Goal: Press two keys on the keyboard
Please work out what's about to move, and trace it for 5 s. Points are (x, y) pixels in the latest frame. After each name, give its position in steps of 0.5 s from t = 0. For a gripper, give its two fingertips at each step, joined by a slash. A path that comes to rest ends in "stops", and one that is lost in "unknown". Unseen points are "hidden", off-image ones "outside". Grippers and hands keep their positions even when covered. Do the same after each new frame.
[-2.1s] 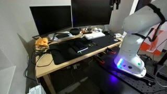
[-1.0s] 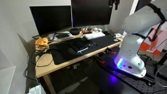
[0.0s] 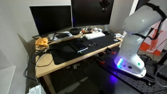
gripper: (104, 13)/(104, 13) (102, 14)/(102, 14) (101, 17)/(101, 17) (101, 17)/(101, 17) (100, 19)/(100, 19) (99, 22)/(99, 22) (98, 24)/(98, 24) (98, 26)/(98, 26) (97, 26)/(97, 26) (97, 28)/(97, 28) (96, 31)/(96, 31)

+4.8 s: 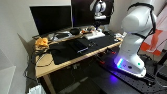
gripper: (97, 30)/(97, 30) (96, 31)/(96, 31) (95, 33)/(95, 33) (95, 34)/(95, 34) (95, 34)/(95, 34) (95, 34)/(94, 34) (94, 34)/(94, 34) (94, 35)/(94, 35) (94, 34)/(94, 34) (95, 32)/(95, 32) (96, 32)/(96, 32)

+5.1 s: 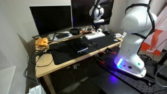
gripper: (96, 32)/(96, 32) (96, 32)/(96, 32) (96, 32)/(96, 32) (95, 33)/(95, 33) (95, 33)/(95, 33) (95, 33)/(95, 33) (95, 34)/(95, 34) (96, 34)/(95, 34) (96, 34)/(95, 34) (96, 31)/(96, 31) (98, 29)/(98, 29)

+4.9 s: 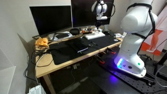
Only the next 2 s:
gripper: (98, 29)/(98, 29) (99, 28)/(98, 28) (99, 28)/(98, 28) (100, 28)/(98, 28) (101, 28)/(96, 28)

